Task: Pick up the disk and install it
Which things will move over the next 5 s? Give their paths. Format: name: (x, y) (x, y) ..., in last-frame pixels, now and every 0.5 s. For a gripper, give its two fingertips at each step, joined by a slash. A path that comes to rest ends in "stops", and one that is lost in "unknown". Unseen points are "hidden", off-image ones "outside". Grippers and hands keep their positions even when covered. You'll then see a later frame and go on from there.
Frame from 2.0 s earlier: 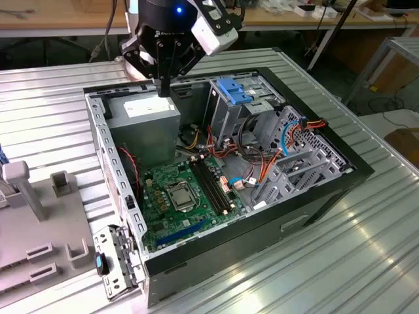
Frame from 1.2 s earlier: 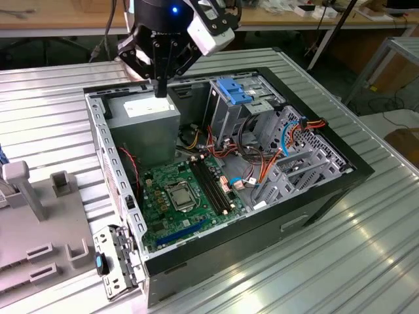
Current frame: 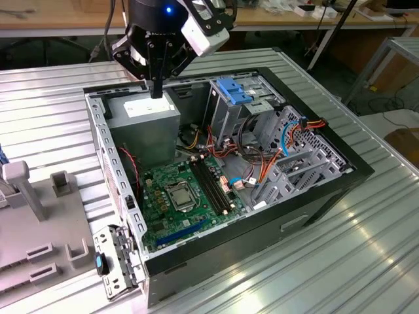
gripper: (158, 96)/(158, 96) (155, 97)/(155, 97) (152, 97)/(152, 97) (150, 98)/(149, 98) (145, 98)/(145, 99) (141, 99)/(140, 99) (136, 100)/(135, 100) (131, 101)/(131, 101) (126, 102)/(126, 102) (119, 103)/(118, 103) (111, 104)/(110, 104)

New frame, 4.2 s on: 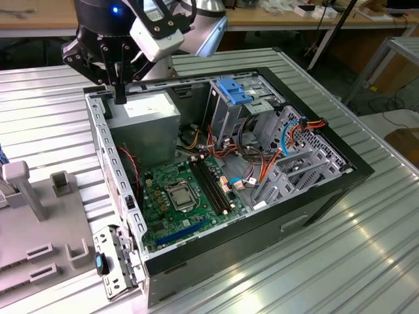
gripper: (124, 102)/(123, 102) (116, 103)/(115, 103) (108, 105)/(108, 105) (100, 106)/(99, 106) (92, 107)/(92, 107) (85, 106)/(85, 106) (78, 103)/(78, 103) (68, 103)/(68, 103) (61, 103)/(60, 103) (45, 105)/(45, 105) (32, 107)/(31, 107)

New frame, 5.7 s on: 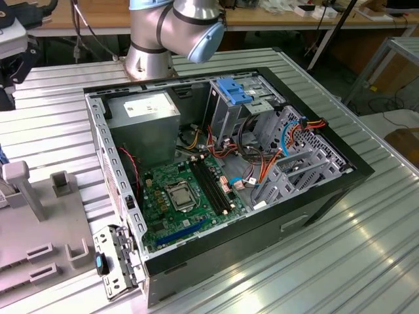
gripper: (10, 110)/(10, 110) outside outside outside outside outside outside stops

